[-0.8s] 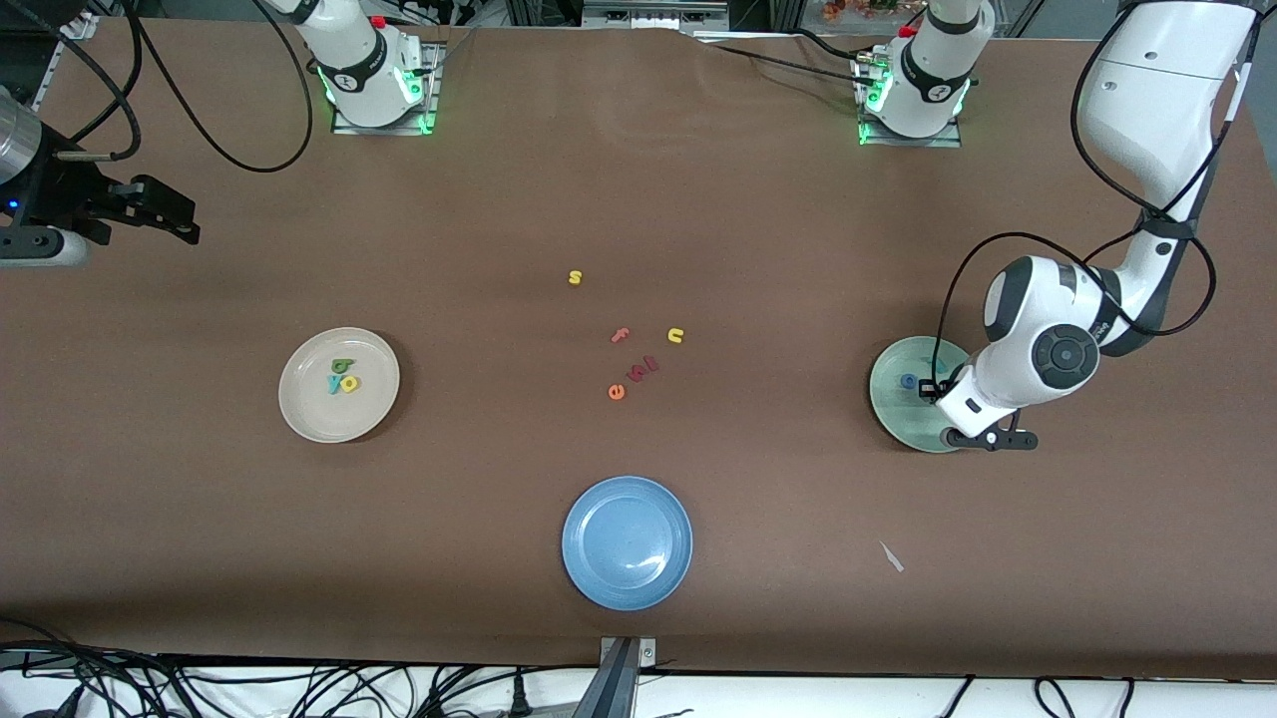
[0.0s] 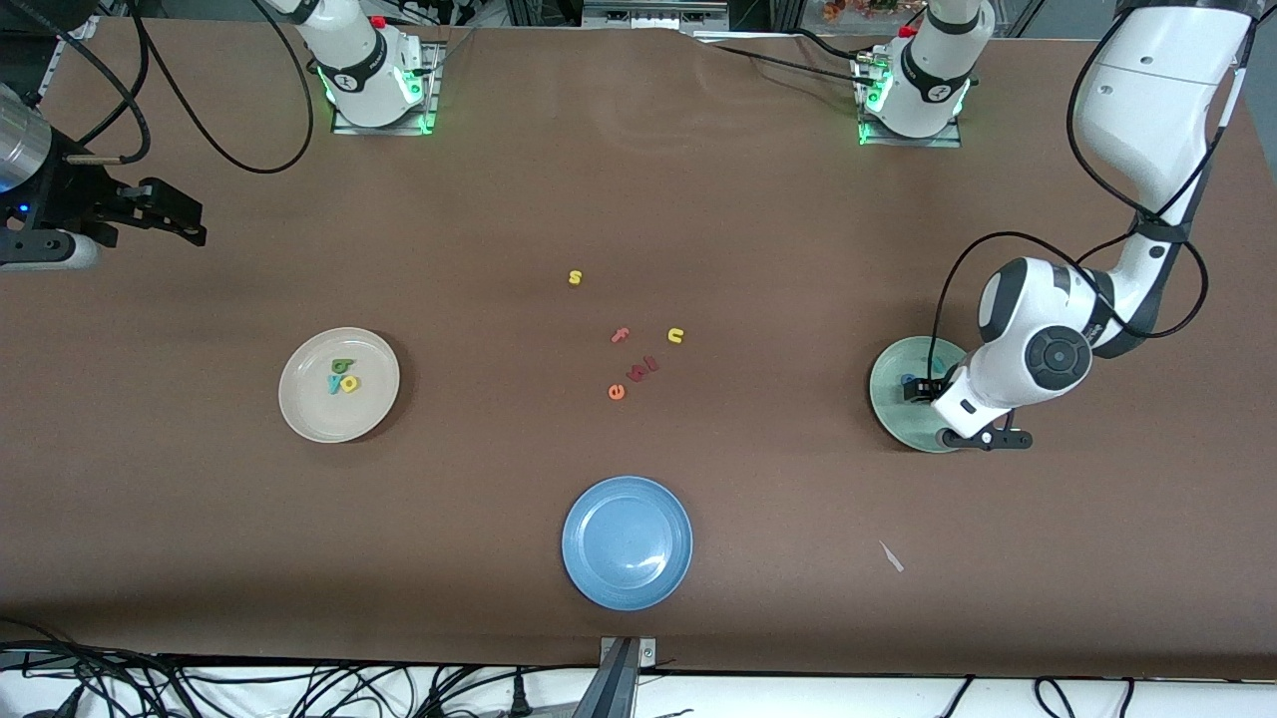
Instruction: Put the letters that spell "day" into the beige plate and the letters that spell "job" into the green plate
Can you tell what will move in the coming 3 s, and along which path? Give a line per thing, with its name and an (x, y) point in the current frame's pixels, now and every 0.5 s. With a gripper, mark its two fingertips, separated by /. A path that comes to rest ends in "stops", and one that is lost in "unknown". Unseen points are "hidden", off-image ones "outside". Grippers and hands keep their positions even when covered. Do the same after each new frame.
robot's left gripper: (914, 395)/(958, 395) (945, 383)/(1007, 383) (965, 332)/(1037, 331) (988, 284)/(1067, 290) (985, 231)/(1061, 244) (1020, 226)/(1097, 233) (1019, 224)/(1100, 232)

